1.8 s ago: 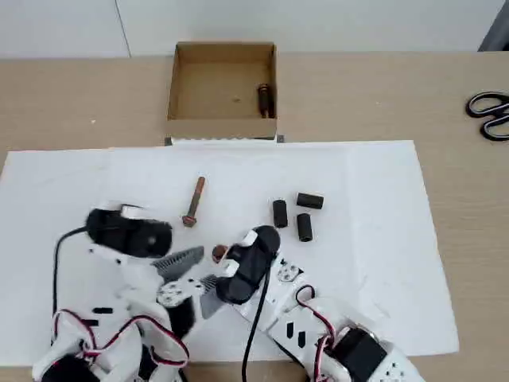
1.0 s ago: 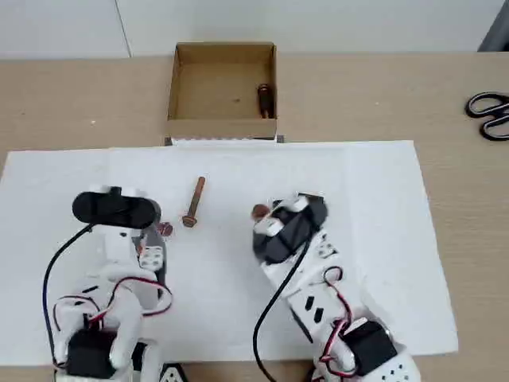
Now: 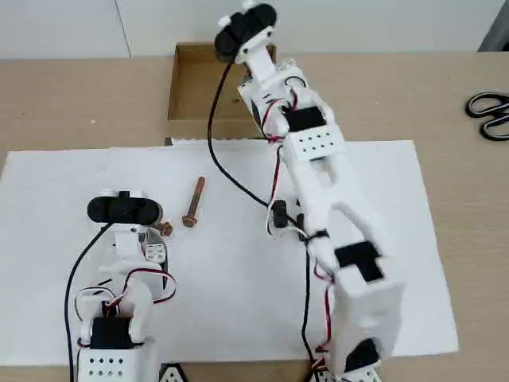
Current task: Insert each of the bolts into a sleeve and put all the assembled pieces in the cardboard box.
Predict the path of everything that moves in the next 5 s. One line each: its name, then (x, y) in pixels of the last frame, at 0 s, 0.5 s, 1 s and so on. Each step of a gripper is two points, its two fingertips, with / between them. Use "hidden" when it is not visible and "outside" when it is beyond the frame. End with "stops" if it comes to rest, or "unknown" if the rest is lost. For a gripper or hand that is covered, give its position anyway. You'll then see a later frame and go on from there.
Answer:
black sleeve: (280, 213) (280, 213) (280, 213) (280, 213) (280, 213) (280, 213) (280, 213) (280, 213) (281, 214) (287, 199) (292, 185)
left gripper: (148, 225)/(154, 226) (148, 225)/(154, 226) (148, 225)/(154, 226) (148, 225)/(154, 226) (148, 225)/(154, 226) (148, 225)/(154, 226) (148, 225)/(154, 226) (148, 225)/(154, 226) (148, 225)/(154, 226) (148, 225)/(154, 226) (137, 219)/(144, 219)
right gripper: (242, 84)/(256, 77) (242, 97)/(257, 92) (242, 98)/(261, 89) (253, 115)/(274, 107) (263, 146)/(286, 140) (263, 182)/(290, 176) (264, 212)/(293, 207) (268, 216)/(290, 212) (272, 216)/(289, 213) (278, 201)/(295, 197) (305, 198)/(322, 196)

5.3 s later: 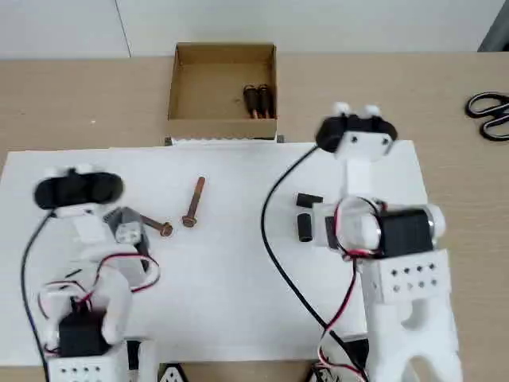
rusty bolt: hidden (134, 239) (134, 239) (134, 239) (134, 239) (134, 239) (134, 239) (134, 239) (135, 238) (141, 229) (154, 212)
left gripper: (120, 208)/(128, 208) (102, 230)/(120, 212) (108, 241)/(128, 216) (111, 237)/(137, 214) (111, 233)/(140, 213) (112, 230)/(138, 212) (113, 231)/(137, 213) (115, 234)/(136, 217) (118, 235)/(134, 222) (126, 224)/(140, 215) (142, 202)/(154, 196)
right gripper: (338, 216)/(356, 216) (358, 240)/(380, 244) (362, 246)/(387, 253) stops

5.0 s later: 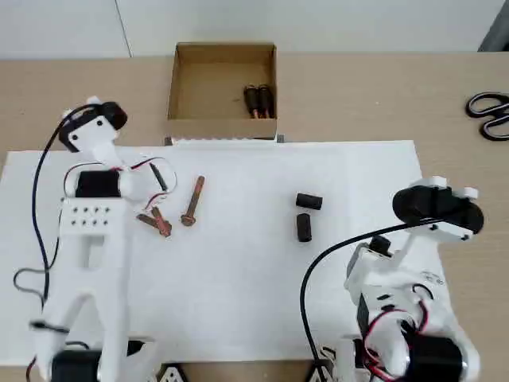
rusty bolt: (154, 212) (157, 221) (184, 226) (188, 225) (190, 219) (191, 214) (194, 215) (202, 220) (210, 225) (220, 244) (222, 246)
black sleeve: (379, 246) (368, 244) (317, 253) hidden hidden hidden hidden hidden hidden hidden hidden
left gripper: (142, 202)/(154, 196) (146, 199)/(160, 196) (169, 204)/(188, 204) (168, 207)/(189, 202) (166, 203)/(188, 196) (164, 199)/(187, 190) (167, 199)/(190, 189) (176, 203)/(198, 195) (185, 208)/(206, 201) (194, 225)/(213, 225) (193, 227)/(213, 234)
right gripper: (363, 245)/(390, 254) (353, 241)/(380, 244) (288, 252)/(311, 244) (245, 251)/(263, 238) (227, 248)/(244, 233) (226, 246)/(243, 232) (218, 254)/(235, 239) (218, 253)/(235, 238) stops

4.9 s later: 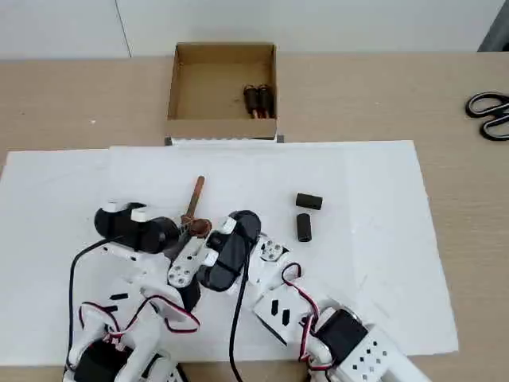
rusty bolt: (219, 247) (233, 240) (243, 234) hidden hidden hidden hidden (239, 97) stops
left gripper: (192, 229)/(210, 230) (197, 218)/(226, 251) (177, 212)/(184, 213) (154, 218)/(161, 219) stops
right gripper: (212, 253)/(229, 239) (224, 244)/(240, 230) (231, 236)/(248, 223) (263, 152)/(279, 142) (241, 102)/(256, 93) (231, 97)/(248, 82) (231, 99)/(251, 77) (246, 112)/(266, 93) (275, 153)/(298, 139) (293, 200)/(320, 191) (292, 225)/(320, 219)

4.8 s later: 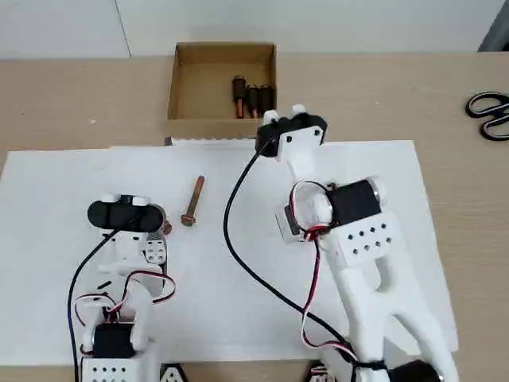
black sleeve: hidden (305, 228) (304, 228) (302, 228) (302, 225) (312, 214) (340, 229) (362, 241) (365, 238) (368, 236) (370, 234)
left gripper: (154, 219)/(160, 220) (154, 219)/(160, 220) (154, 219)/(160, 220) (154, 219)/(160, 220) (153, 219)/(160, 220) (150, 216)/(157, 219) (141, 203)/(148, 216) (134, 193)/(141, 214) (139, 195)/(141, 219) (143, 198)/(141, 223) (148, 204)/(143, 230)
right gripper: (292, 223)/(320, 216) (291, 228)/(320, 223) (291, 229)/(318, 224) (290, 231)/(311, 225) (294, 227)/(311, 222) (303, 215)/(321, 211) (330, 228)/(349, 226) (353, 238)/(372, 238) (356, 235)/(375, 236) (359, 233)/(378, 234) (360, 231)/(379, 232)

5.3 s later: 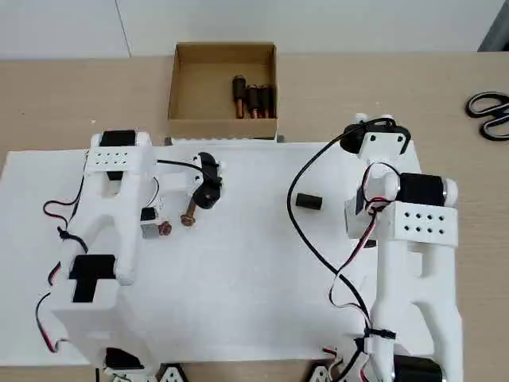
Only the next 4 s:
rusty bolt: (147, 220) (147, 220) (154, 201) (171, 189) (179, 210) (181, 237) (185, 243) (195, 237) (208, 234)
black sleeve: (370, 234) (370, 234) (367, 239) hidden hidden (357, 247) hidden hidden (232, 258)
left gripper: (151, 211)/(146, 237) (152, 216)/(148, 229) (159, 198)/(156, 209) (171, 180)/(178, 189) (172, 197)/(188, 200) (167, 222)/(186, 221) (166, 229)/(187, 225) (173, 225)/(194, 220) (187, 220)/(209, 216)
right gripper: (360, 231)/(379, 232) (360, 231)/(379, 232) (358, 236)/(377, 237) (355, 236)/(374, 236) (348, 239)/(371, 238) (315, 246)/(340, 243) (261, 255)/(283, 244) (237, 261)/(257, 248) (224, 262)/(242, 247)

